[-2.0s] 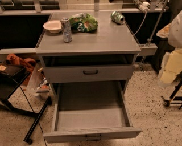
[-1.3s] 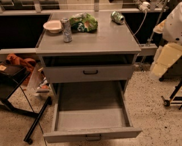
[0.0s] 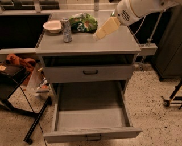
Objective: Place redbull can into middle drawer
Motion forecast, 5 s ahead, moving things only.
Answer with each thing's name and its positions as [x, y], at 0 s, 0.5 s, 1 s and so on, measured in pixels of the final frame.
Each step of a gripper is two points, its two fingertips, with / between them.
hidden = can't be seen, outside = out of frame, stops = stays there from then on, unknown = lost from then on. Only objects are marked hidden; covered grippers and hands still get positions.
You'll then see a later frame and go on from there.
silver and blue Red Bull can: [66, 30] [66, 30] [66, 30] [66, 30] [66, 30] [65, 30] [62, 30] [53, 34] [52, 36] stops
robot gripper with yellow fingers: [96, 39]/[94, 36] [87, 38]/[86, 34] [78, 36]/[77, 33] [67, 34]/[66, 32] [58, 34]/[58, 30] [52, 34]/[53, 30] [48, 35]/[50, 31] [51, 35]/[52, 32] [53, 34]/[54, 32] stops

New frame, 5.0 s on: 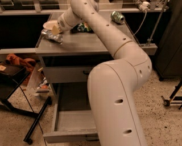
silver and blue Red Bull can: [52, 36] [52, 36] [53, 36] [53, 36] [53, 36] [52, 36] [52, 37] [60, 36] [67, 36] [72, 44] [77, 58]
robot gripper with yellow fingers: [53, 34]/[54, 31] [50, 35]/[52, 32] [42, 39]/[46, 32] [41, 40]/[46, 32] [40, 40]/[47, 33] [45, 40]/[50, 33] [48, 39]/[52, 34] [56, 39]/[60, 33] [63, 39]/[67, 33] [68, 47]/[71, 41] [72, 61]/[76, 55]

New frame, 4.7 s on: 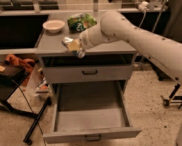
silver and blue Red Bull can: [74, 47] [78, 63] [81, 74] [82, 80] [80, 87] [77, 96] [73, 102] [70, 107] [69, 111] [70, 113] [70, 116]
robot gripper with yellow fingers: [69, 50]/[73, 44] [74, 66]/[77, 60] [76, 77]/[79, 71] [77, 83]/[80, 77] [76, 89]/[79, 84] [73, 98]/[76, 93] [69, 103]/[72, 99] [66, 108]/[69, 104] [66, 112]/[69, 107] [66, 114]/[69, 110] [64, 116]/[66, 112]

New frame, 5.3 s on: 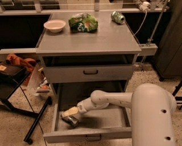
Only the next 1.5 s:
robot gripper with yellow fingers: [62, 117]/[63, 113] [63, 117]/[64, 113] [65, 115]/[66, 112] [68, 113]/[68, 110]

